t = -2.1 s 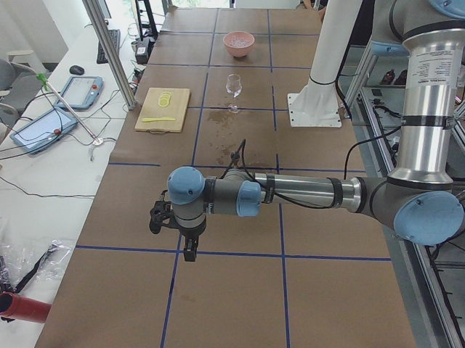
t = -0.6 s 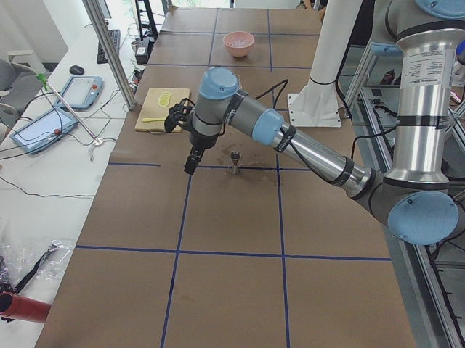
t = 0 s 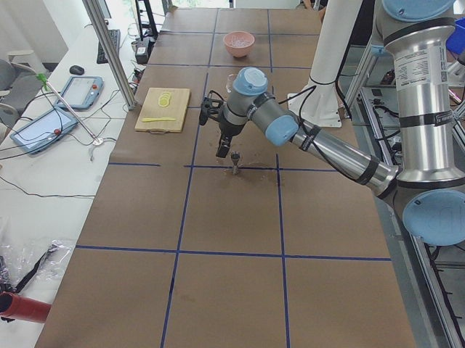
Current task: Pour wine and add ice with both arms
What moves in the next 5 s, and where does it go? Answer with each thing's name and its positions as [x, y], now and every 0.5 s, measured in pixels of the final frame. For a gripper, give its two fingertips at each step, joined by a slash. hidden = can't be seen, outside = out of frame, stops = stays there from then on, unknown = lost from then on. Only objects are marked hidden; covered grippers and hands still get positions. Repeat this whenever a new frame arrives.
robot's left gripper: [219, 156]/[224, 136] [233, 155]/[235, 136] [246, 151]/[246, 133] [257, 153]/[255, 136] [260, 159]/[257, 143] [252, 166]/[249, 151] [245, 169]/[243, 155] [242, 169]/[240, 155] [239, 169]/[237, 156] [237, 169]/[236, 156] [234, 169]/[233, 158]
robot's right gripper: [231, 3]/outside [231, 3]/outside [229, 3]/outside [226, 2]/outside [227, 1]/outside [231, 4]/outside [234, 6]/[237, 1] [236, 8]/[238, 3] [238, 11]/[240, 6] stops

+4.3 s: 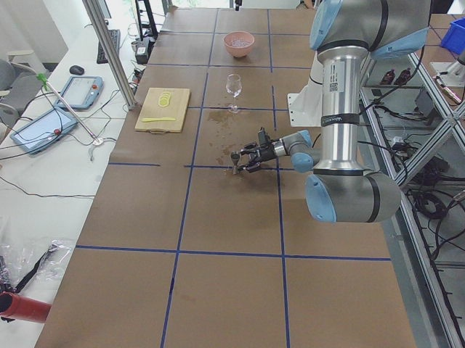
steel jigger: [235, 162] [235, 162] [235, 162] [235, 162] [235, 162] [233, 161] [231, 158] [227, 153] [219, 139] [214, 126] [210, 113]
robot's left gripper: [237, 169]/[236, 156] [235, 169]/[234, 157] [234, 169]/[232, 158] [233, 168]/[232, 161] [232, 168]/[232, 162] [231, 168]/[231, 163] [230, 165]/[229, 161] [225, 160]/[225, 157] [216, 145]/[216, 142] [211, 126]/[210, 122] [205, 117]/[205, 114]
robot's right gripper: [238, 12]/[241, 7] [239, 13]/[241, 8] [240, 16]/[243, 11] [240, 16]/[243, 11] [240, 16]/[242, 11] [240, 16]/[242, 11] [240, 16]/[242, 11] [239, 16]/[242, 11] [239, 16]/[242, 11] [239, 19]/[241, 14] [240, 24]/[241, 17]

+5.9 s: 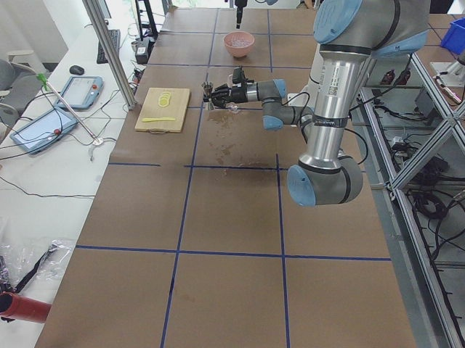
steel jigger: [208, 96] [211, 88] [214, 80] [226, 78] [230, 78] [234, 78] [236, 77] [237, 76] [234, 76] [231, 77] [230, 76]
robot's left gripper: [204, 100]/[204, 97] [206, 90]/[207, 88] [210, 83]/[211, 81] [221, 81]/[223, 79] [227, 82]/[229, 81] [228, 81]/[230, 81] [232, 80]/[234, 81] [232, 78]/[233, 79] [228, 77]/[229, 79] stops

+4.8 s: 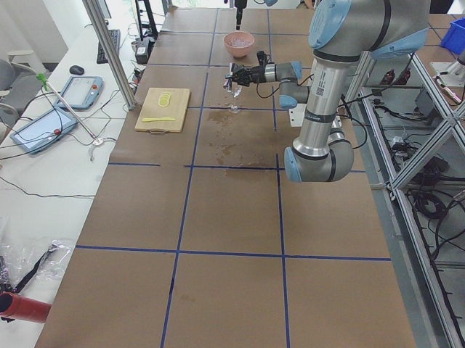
steel jigger: [230, 77] [229, 76] [229, 75] [228, 73] [228, 71] [226, 70] [224, 73] [221, 79] [218, 88] [217, 99] [217, 110]
robot's left gripper: [225, 77]/[227, 80] [224, 74]/[225, 77] [224, 72]/[225, 76] [224, 72]/[225, 76] [224, 71]/[225, 74] [222, 70]/[223, 72] [219, 75]/[220, 76] [217, 81]/[219, 80] [213, 91]/[214, 90] [211, 104]/[213, 102] [213, 115]/[214, 112]

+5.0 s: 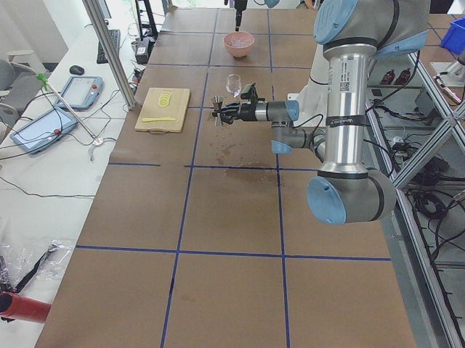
steel jigger: [217, 111] [218, 113] [218, 116] [218, 122] [218, 127] [218, 128] [218, 128] [218, 128] [218, 128] [218, 130] [217, 137]
robot's left gripper: [213, 115]/[214, 112] [213, 118]/[214, 115] [213, 119]/[215, 117] [213, 125]/[215, 122] [213, 131]/[215, 129] [213, 132]/[214, 129] [213, 132]/[215, 130] [213, 133]/[215, 130] [213, 133]/[215, 130] [213, 133]/[215, 131] [213, 141]/[215, 138]
robot's right gripper: [238, 32]/[238, 25] [238, 35]/[238, 28] [239, 41]/[239, 34] [238, 44]/[238, 37] [238, 45]/[238, 37] [239, 45]/[239, 38] [239, 45]/[239, 40] [240, 45]/[240, 42] [240, 45]/[240, 42] [240, 43]/[240, 41] [237, 35]/[237, 33]

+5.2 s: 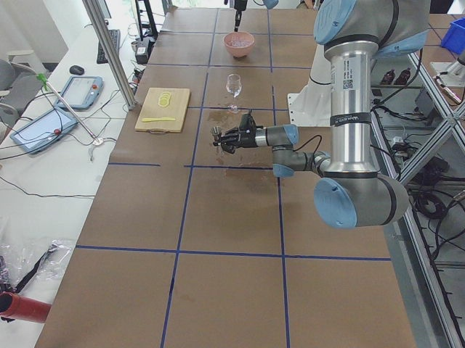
steel jigger: [217, 140] [222, 148] [226, 152] [229, 156] [233, 159] [234, 159] stops
robot's left gripper: [214, 144]/[215, 141] [218, 153]/[219, 149] [225, 159]/[226, 156] [229, 163]/[229, 160] [230, 163]/[231, 160] [230, 163]/[231, 160] [230, 165]/[231, 160] [230, 166]/[232, 160] [233, 169]/[235, 154] [234, 171]/[237, 156] [237, 174]/[241, 160]
robot's right gripper: [236, 32]/[236, 31] [235, 27]/[235, 26] [235, 25]/[235, 25] [232, 22]/[232, 22] [229, 21]/[229, 20] [227, 20]/[227, 19] [224, 19]/[224, 19] stops

